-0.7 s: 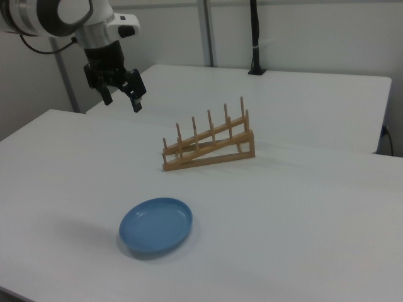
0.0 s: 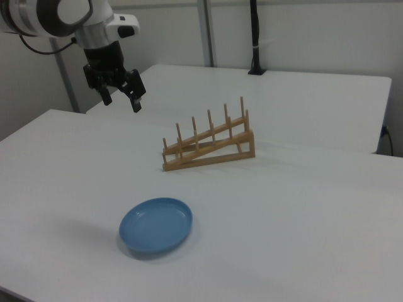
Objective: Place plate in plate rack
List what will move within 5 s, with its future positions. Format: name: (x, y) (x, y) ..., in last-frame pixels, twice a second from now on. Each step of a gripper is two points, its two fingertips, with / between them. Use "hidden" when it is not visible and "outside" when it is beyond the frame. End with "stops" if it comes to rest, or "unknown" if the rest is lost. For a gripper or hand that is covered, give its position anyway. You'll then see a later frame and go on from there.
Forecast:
blue plate: (156, 225) (156, 225) (156, 225) (156, 225) (156, 225) (157, 225) (158, 223) (162, 192) (167, 161) (176, 127) (184, 102)
gripper: (138, 110)/(111, 104) (138, 110)/(111, 104) (153, 120)/(121, 119) (182, 165)/(151, 163) (206, 211)/(177, 206) (209, 236)/(182, 228) (195, 232)/(186, 229) (190, 215)/(187, 214) (190, 177)/(189, 176) (201, 120)/(199, 120) (200, 86)/(199, 86)

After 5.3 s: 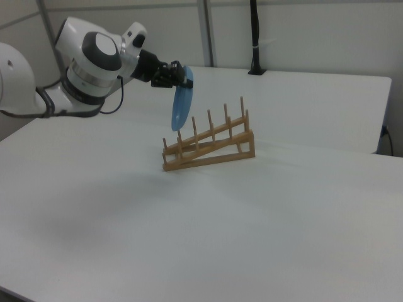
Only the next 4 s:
blue plate: (183, 98) (184, 108) (185, 118) (186, 127) stops
gripper: (192, 85)/(191, 85) (192, 92)/(191, 93) (186, 102)/(186, 103) (188, 102)/(182, 107) (183, 77)/(168, 78) (154, 86)/(144, 74) (109, 103)/(106, 87) (122, 111)/(106, 100) (135, 108)/(109, 104)

